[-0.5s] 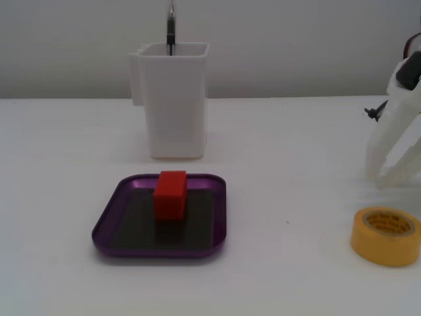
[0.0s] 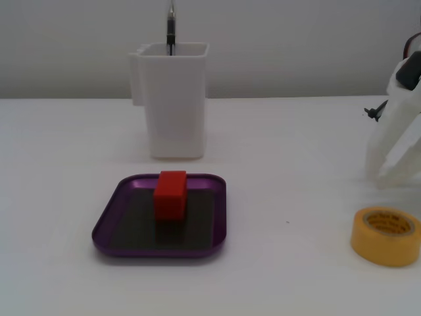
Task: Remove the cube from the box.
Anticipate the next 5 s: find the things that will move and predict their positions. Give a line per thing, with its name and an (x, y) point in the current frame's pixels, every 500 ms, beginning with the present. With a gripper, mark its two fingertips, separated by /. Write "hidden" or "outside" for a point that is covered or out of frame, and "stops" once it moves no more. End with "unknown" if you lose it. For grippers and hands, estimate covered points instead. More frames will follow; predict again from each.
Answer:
red block: (170, 196) (170, 196) (170, 196) (170, 196) (170, 196) (170, 196) (178, 179) (196, 137) (213, 95) (281, 161) (301, 211)
white robot gripper: (370, 178)/(380, 186) (362, 164)/(371, 174) (354, 151)/(362, 162) (346, 138)/(353, 149) (286, 53)/(319, 82) (191, 114)/(244, 135) (153, 147)/(206, 160) (170, 119)/(221, 125) (187, 92)/(235, 91) (253, 157)/(296, 153) (274, 203)/(314, 199)

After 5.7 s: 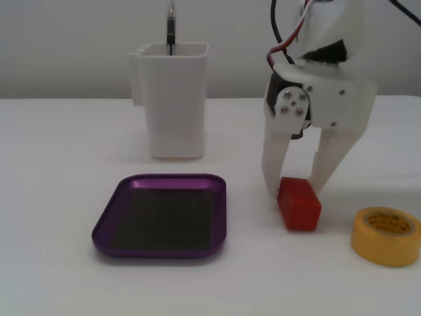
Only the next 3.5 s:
red block: (299, 203) (285, 205) (270, 207) stops
white robot gripper: (272, 196)/(312, 194) (291, 98)/(326, 116) (309, 0)/(340, 38) (326, 69)/(357, 112) (332, 147)/(353, 167) (344, 155)/(353, 167) stops

